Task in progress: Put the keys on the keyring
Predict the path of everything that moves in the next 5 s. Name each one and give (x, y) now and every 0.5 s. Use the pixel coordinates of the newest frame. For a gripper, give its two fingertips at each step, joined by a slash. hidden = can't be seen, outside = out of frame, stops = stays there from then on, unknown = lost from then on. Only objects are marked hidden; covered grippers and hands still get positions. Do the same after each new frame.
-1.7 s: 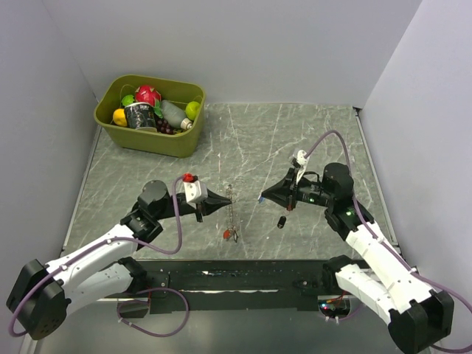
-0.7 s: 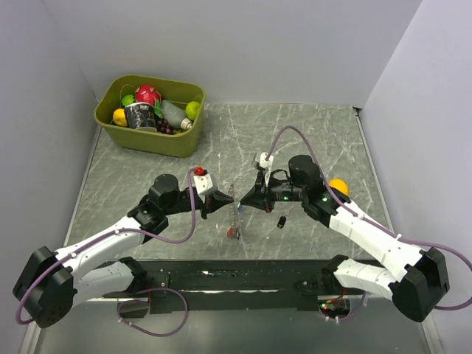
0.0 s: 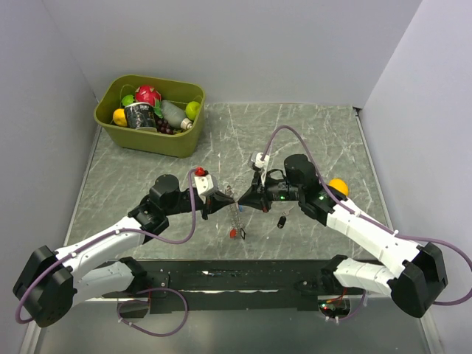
robot's right gripper: (238, 202)/(238, 202) (237, 201)/(237, 201) (239, 198)/(239, 198) (240, 199)/(240, 199) (238, 204)/(244, 192) (242, 209)/(249, 186) (243, 213)/(243, 201) (241, 212)/(241, 202) (240, 208)/(239, 204) (239, 206)/(239, 206) (240, 202)/(240, 202)

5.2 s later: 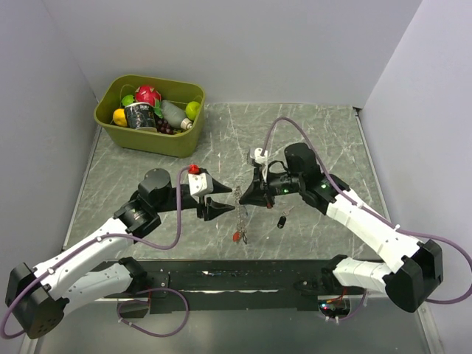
key with blue tag: (245, 210) (236, 212) (240, 216) (241, 214) (241, 214) (239, 213) (240, 206) (241, 205) (242, 205) (242, 204) (243, 197)
key with red tag: (237, 237) (221, 234) (226, 240) (231, 243) (231, 238) (225, 236) (231, 235) (232, 233) (234, 234) (235, 235) (225, 238)
robot's left gripper: (232, 190)/(235, 207) (232, 198)/(234, 208) (231, 202)/(232, 212) (233, 206)/(234, 212) (236, 208)/(236, 208) (234, 206)/(234, 206) (235, 201)/(235, 201) stops
robot's right gripper: (239, 201)/(239, 201) (233, 206)/(233, 206) (234, 207)/(234, 207) (235, 207)/(235, 207) (236, 208)/(236, 208) (236, 209)/(240, 189) (243, 209)/(248, 186) (241, 208)/(245, 190) (239, 210)/(242, 192) (238, 208)/(243, 189) (242, 201)/(245, 193)

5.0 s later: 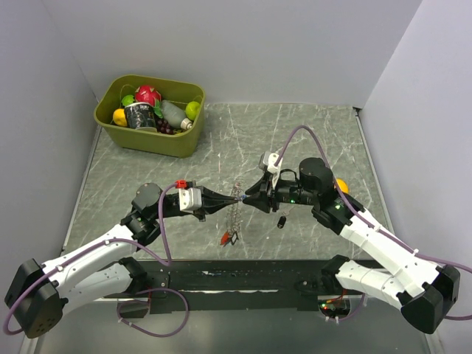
key with blue tag: (243, 197) (244, 200) (243, 201) (241, 203) (241, 204) (241, 206) (241, 208) (239, 207) (238, 210) (236, 214) (236, 217)
key with red tag: (225, 238) (232, 232) (230, 231) (229, 231) (228, 231) (232, 233) (231, 237) (231, 238) (225, 240) (226, 241) (229, 239)
robot's left gripper: (237, 200)/(237, 200) (236, 199)/(236, 199) (235, 199)/(235, 199) (235, 199)/(235, 199) (235, 199)/(235, 199) (235, 198)/(235, 198) (235, 199)/(235, 199) (235, 201)/(235, 201) (233, 204)/(233, 204) (231, 207)/(231, 207) (231, 208)/(231, 208)
robot's right gripper: (242, 200)/(245, 193) (244, 205)/(247, 195) (246, 214)/(248, 198) (240, 210)/(241, 199) (238, 207)/(239, 201) (239, 202)/(239, 202) (239, 203)/(239, 203) (238, 208)/(238, 206) (242, 211)/(250, 187) (239, 195)/(252, 179) (231, 193)/(239, 185)

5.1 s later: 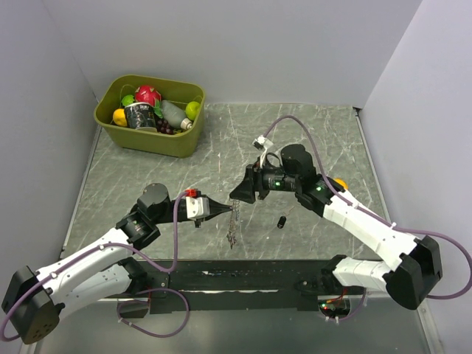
large metal keyring: (234, 216) (234, 217) (229, 211) (233, 205) (240, 201) (245, 196) (248, 192) (249, 190) stops
key with blue tag: (237, 218) (237, 219) (237, 220) (244, 217) (252, 211) (255, 205) stops
key with red tag: (230, 238) (229, 240) (228, 233) (241, 226) (250, 221) (249, 219) (251, 217) (252, 215) (253, 214) stops
robot's left gripper: (231, 208)/(231, 208) (231, 208)/(231, 208) (231, 209)/(231, 209) (230, 198)/(232, 211) (224, 181)/(235, 206) (230, 168)/(239, 189) (238, 170)/(242, 182) (241, 177)/(242, 186) (248, 182)/(250, 190) (249, 181)/(251, 187) (252, 183)/(252, 185)
robot's right gripper: (230, 194)/(238, 188) (231, 198)/(237, 194) (229, 198)/(229, 198) (234, 193)/(234, 193) (239, 190)/(239, 190) (248, 183)/(248, 183) (250, 181)/(250, 181) stops

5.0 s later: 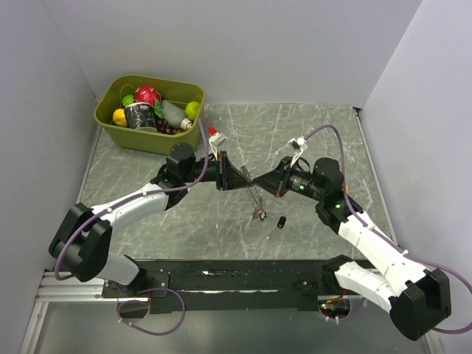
large metal keyring: (252, 190) (253, 190) (245, 199) (237, 199) (231, 202) (227, 202) (227, 202) (227, 199) (229, 206) stops
key with blue tag: (256, 204) (257, 207) (248, 219) (242, 209) (234, 210) (228, 210) (231, 210) (232, 209) (234, 214) stops
key with red tag: (256, 214) (257, 215) (250, 222) (239, 224) (230, 230) (223, 232) (226, 232) (227, 224) (230, 234) (229, 233) (226, 229)
robot's left gripper: (252, 183)/(252, 184) (252, 184)/(252, 184) (246, 186)/(246, 186) (235, 191)/(235, 191) (228, 191)/(228, 191) (225, 189)/(225, 189) (225, 189)/(225, 189) (226, 190)/(226, 190) stops
robot's right gripper: (253, 180)/(253, 180) (252, 180)/(255, 178) (253, 180)/(265, 168) (254, 182)/(266, 169) (253, 185)/(265, 172) (257, 188)/(273, 177) (274, 199)/(293, 199) (278, 209)/(291, 208) (280, 213)/(287, 212) (281, 214)/(283, 213) (280, 208)/(280, 208)

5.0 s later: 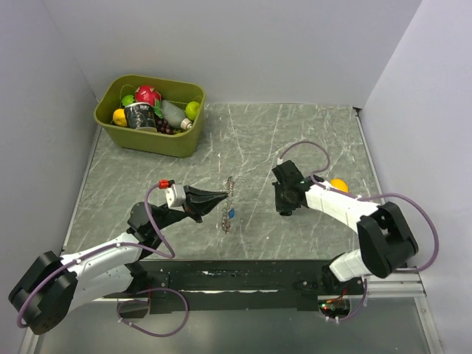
large metal keyring: (228, 204) (227, 207) (228, 210) (231, 212) (233, 219) stops
key with blue tag: (232, 212) (230, 215) (231, 218) (233, 221) (235, 229) stops
key with black tag: (285, 213) (274, 205) (262, 203) (255, 210) (251, 218) (249, 218) (244, 220) stops
key with red tag: (226, 229) (225, 234) (226, 236) (228, 237) (230, 244) (226, 245) (224, 244) (225, 246) (226, 245) (228, 245) (231, 246)
robot's left gripper: (227, 194)/(227, 194) (226, 195)/(226, 195) (227, 199)/(227, 199) (228, 202)/(228, 202) (232, 210)/(232, 210) stops
robot's right gripper: (280, 209)/(280, 209) (274, 199)/(274, 199) (265, 196)/(265, 196) (256, 205)/(256, 205) (253, 212)/(253, 212) (251, 212)/(251, 212) (245, 213)/(245, 213) stops

